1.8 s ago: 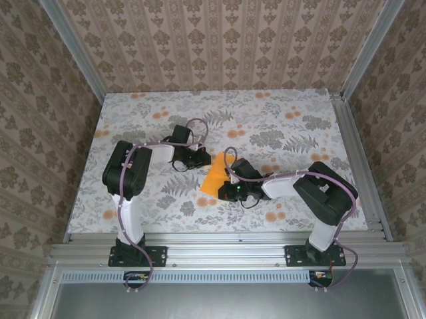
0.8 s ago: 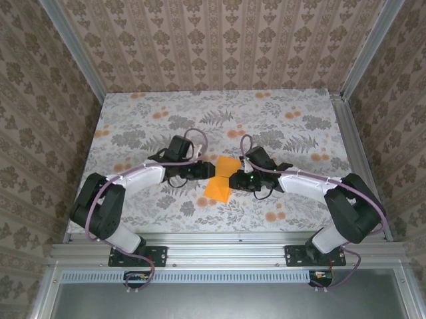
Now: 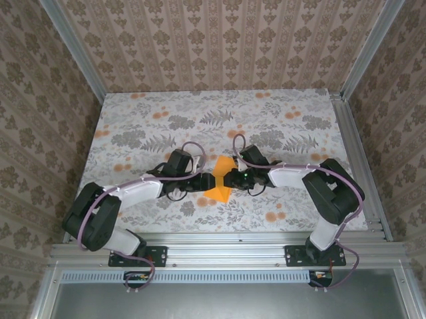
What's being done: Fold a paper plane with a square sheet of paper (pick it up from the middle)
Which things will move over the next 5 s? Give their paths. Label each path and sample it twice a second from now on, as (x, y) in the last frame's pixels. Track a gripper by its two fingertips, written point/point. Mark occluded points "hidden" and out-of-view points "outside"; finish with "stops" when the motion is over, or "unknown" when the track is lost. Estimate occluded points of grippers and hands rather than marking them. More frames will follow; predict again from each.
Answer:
orange paper sheet: (222, 179) (221, 178) (213, 173) (208, 171) (203, 171) (204, 170) (206, 168) (208, 167) (208, 166) (209, 165) (213, 167)
robot's left gripper: (205, 185)/(215, 184) (199, 183)/(211, 181) (197, 173)/(208, 168) (195, 168)/(201, 161) (200, 165)/(203, 160) (203, 161)/(204, 160) (203, 161)/(204, 160) (203, 159)/(203, 158) (204, 158)/(204, 158) (201, 159)/(202, 159) (199, 162)/(200, 160)
robot's right gripper: (223, 184)/(228, 185) (222, 184)/(222, 184) (214, 174)/(214, 174) (211, 171)/(211, 171) (210, 169)/(210, 169) (210, 170)/(210, 170) (210, 172)/(213, 173) (214, 177)/(221, 182) (206, 175)/(212, 182) (208, 174)/(211, 179) (210, 175)/(211, 177)

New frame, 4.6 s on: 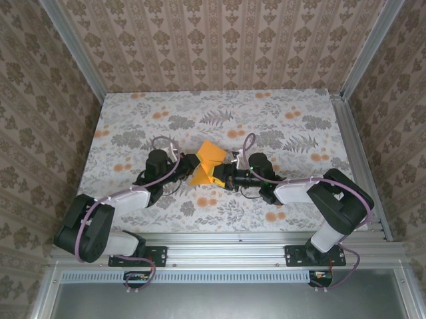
orange paper sheet: (209, 165) (214, 167) (242, 154) (248, 159) (231, 174) (225, 178) stops
robot's left gripper: (201, 159)/(201, 159) (199, 162)/(200, 159) (192, 158)/(200, 151) (189, 159)/(197, 152) (178, 165)/(186, 157) (178, 168)/(185, 159) (199, 170)/(205, 166) (219, 180)/(222, 180) (217, 187)/(219, 187) stops
robot's right gripper: (209, 174)/(211, 178) (212, 176)/(213, 178) (237, 169)/(238, 169) (261, 166)/(262, 165) (226, 189)/(231, 187) (214, 194)/(224, 191) (240, 183)/(251, 184) (243, 185)/(254, 187) (241, 182)/(251, 185) (237, 184)/(247, 187) (233, 183)/(243, 187)

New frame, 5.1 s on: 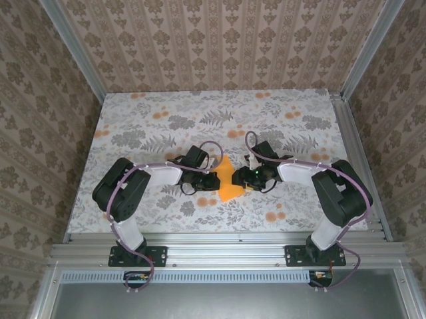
robot's left gripper: (218, 188)/(219, 188) (218, 188)/(218, 188) (217, 188)/(218, 187) (217, 188)/(218, 187) (217, 188)/(218, 187) (217, 187)/(218, 187) (216, 185)/(218, 184) (213, 175)/(216, 174) stops
robot's right gripper: (232, 183)/(242, 187) (230, 182)/(238, 185) (230, 181)/(234, 183) (231, 181)/(233, 182) (227, 181)/(228, 182) (223, 180)/(224, 181) stops

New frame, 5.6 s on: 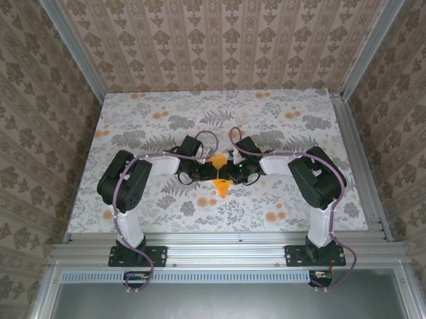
robot's right gripper: (218, 179)/(223, 181) (215, 177)/(223, 180) (216, 178)/(221, 180) (218, 180)/(220, 181) (219, 180)/(220, 181) (219, 181)/(220, 181) (219, 180)/(220, 181) (219, 180)/(219, 180) (224, 178)/(225, 178) (230, 181)/(230, 182) (226, 181)/(227, 182)

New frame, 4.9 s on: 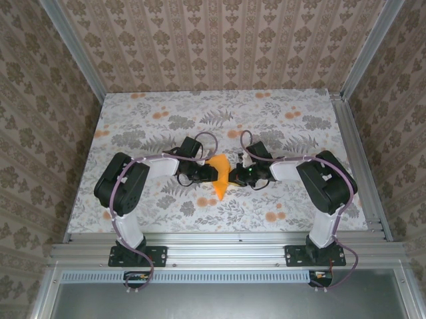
robot's left gripper: (212, 180)/(217, 180) (213, 180)/(216, 179) (213, 180)/(217, 179) (212, 179)/(219, 177) (218, 182)/(225, 179) (221, 183)/(225, 181) (222, 182)/(222, 182) (218, 179)/(218, 179) (216, 179)/(216, 179) stops
robot's right gripper: (227, 182)/(228, 182) (226, 182)/(226, 182) (227, 181)/(228, 181) (229, 181)/(229, 181) (229, 180)/(230, 181) (229, 180)/(230, 181) (229, 180)/(230, 181) (230, 174)/(233, 175) (222, 159)/(225, 160) (224, 167)/(226, 168) (225, 168)/(227, 168)

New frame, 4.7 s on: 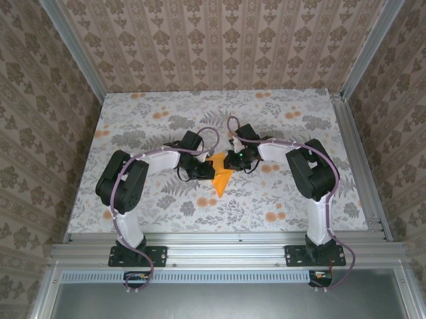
robot's right gripper: (225, 168)/(227, 168) (225, 168)/(227, 168) (224, 168)/(226, 168) (224, 168)/(226, 168) (223, 165)/(227, 165) (224, 171)/(227, 172) (218, 179)/(220, 179) (217, 184)/(219, 184) (218, 187)/(220, 188) stops

